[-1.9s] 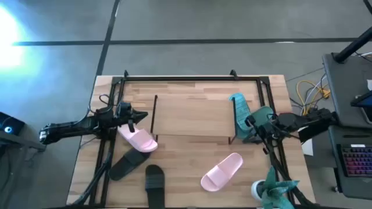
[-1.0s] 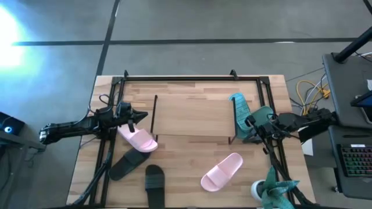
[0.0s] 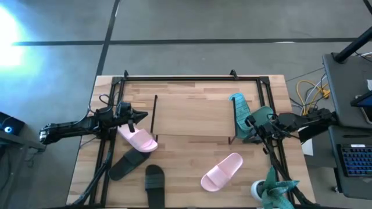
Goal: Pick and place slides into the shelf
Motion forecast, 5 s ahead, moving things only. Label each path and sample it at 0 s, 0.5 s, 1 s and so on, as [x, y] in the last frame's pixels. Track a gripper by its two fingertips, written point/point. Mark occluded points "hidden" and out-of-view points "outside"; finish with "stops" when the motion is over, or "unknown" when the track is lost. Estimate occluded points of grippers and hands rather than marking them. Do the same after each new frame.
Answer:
robot's right gripper: [242, 142]/[242, 142] [245, 132]/[245, 132] [245, 117]/[245, 117] [267, 102]/[267, 101] [257, 105]/[257, 105] [246, 105]/[246, 104] [263, 112]/[267, 113] [259, 116]/[263, 117] [256, 125]/[261, 122] [256, 125]/[262, 125] [253, 120]/[258, 119]

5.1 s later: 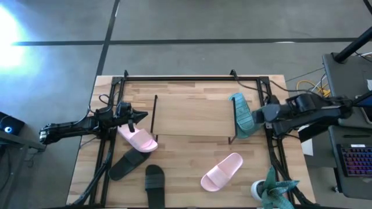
teal slide sandal: [242, 113] [242, 113] [242, 113] [242, 112] [242, 112] [242, 111] [242, 111] [243, 108] [246, 106] [247, 91] [243, 73]
robot's right gripper: [253, 117]/[258, 116] [255, 126]/[257, 120] [256, 135]/[255, 128] [252, 136]/[251, 130] [250, 139]/[250, 133] [246, 133]/[248, 125] [246, 129]/[249, 122] [250, 123]/[253, 118] [252, 120]/[253, 119] [251, 107]/[251, 106] [252, 82]/[253, 81]

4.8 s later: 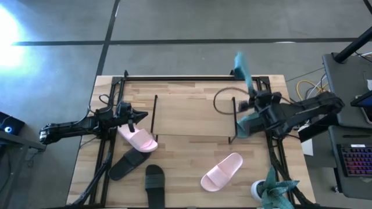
teal slide sandal: [244, 74] [241, 73] [217, 111] [194, 183] [188, 184] [183, 185] [183, 185] [179, 181] [177, 170] [193, 140] [204, 117]
robot's right gripper: [250, 88]/[251, 88] [246, 85]/[247, 85] [227, 104]/[227, 104] [205, 120]/[205, 120] [193, 155]/[193, 155] [194, 178]/[196, 170] [186, 181]/[185, 171] [178, 172]/[178, 166] [178, 158]/[178, 158] [202, 120]/[203, 120] [210, 106]/[210, 106]

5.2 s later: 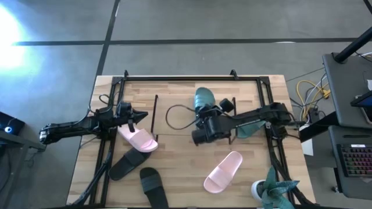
robot's right gripper: [211, 105]/[211, 105] [212, 110]/[215, 108] [213, 115]/[219, 110] [230, 126]/[236, 124] [257, 127]/[262, 127] [261, 119]/[266, 122] [250, 117]/[253, 120] [260, 96]/[261, 99] [256, 109]/[259, 109] [253, 107]/[257, 106] [257, 120]/[260, 119]

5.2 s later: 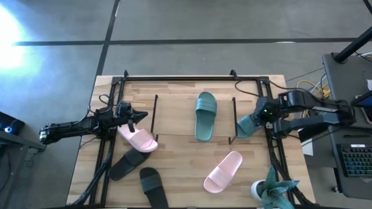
teal slide sandal: [254, 122] [254, 122] [254, 122] [254, 122] [254, 122] [252, 122] [251, 121] [251, 120] [255, 111] [259, 88] [234, 78]
robot's right gripper: [258, 122]/[262, 121] [251, 114]/[254, 114] [248, 117]/[251, 117] [249, 118]/[252, 118] [250, 120]/[253, 119] [245, 119]/[248, 119] [240, 119]/[243, 119] [243, 119]/[243, 119] [247, 108]/[247, 108] [254, 82]/[254, 82] [236, 70]/[236, 70]

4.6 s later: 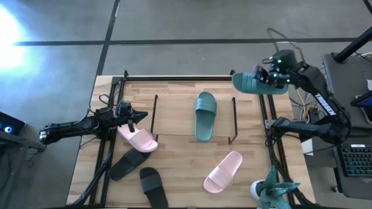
teal slide sandal: [260, 84] [228, 76] [213, 86] [197, 97] [182, 107] [177, 108] [172, 109] [170, 110] [174, 110] [178, 110] [181, 110]
robot's right gripper: [253, 77]/[253, 77] [227, 71]/[227, 71] [190, 71]/[190, 71] [190, 88]/[190, 88] [186, 103]/[186, 103] [176, 106]/[176, 107] [171, 106]/[171, 106] [173, 107]/[173, 107] [178, 106]/[178, 107] [178, 110]/[178, 110] [177, 110]/[178, 111]

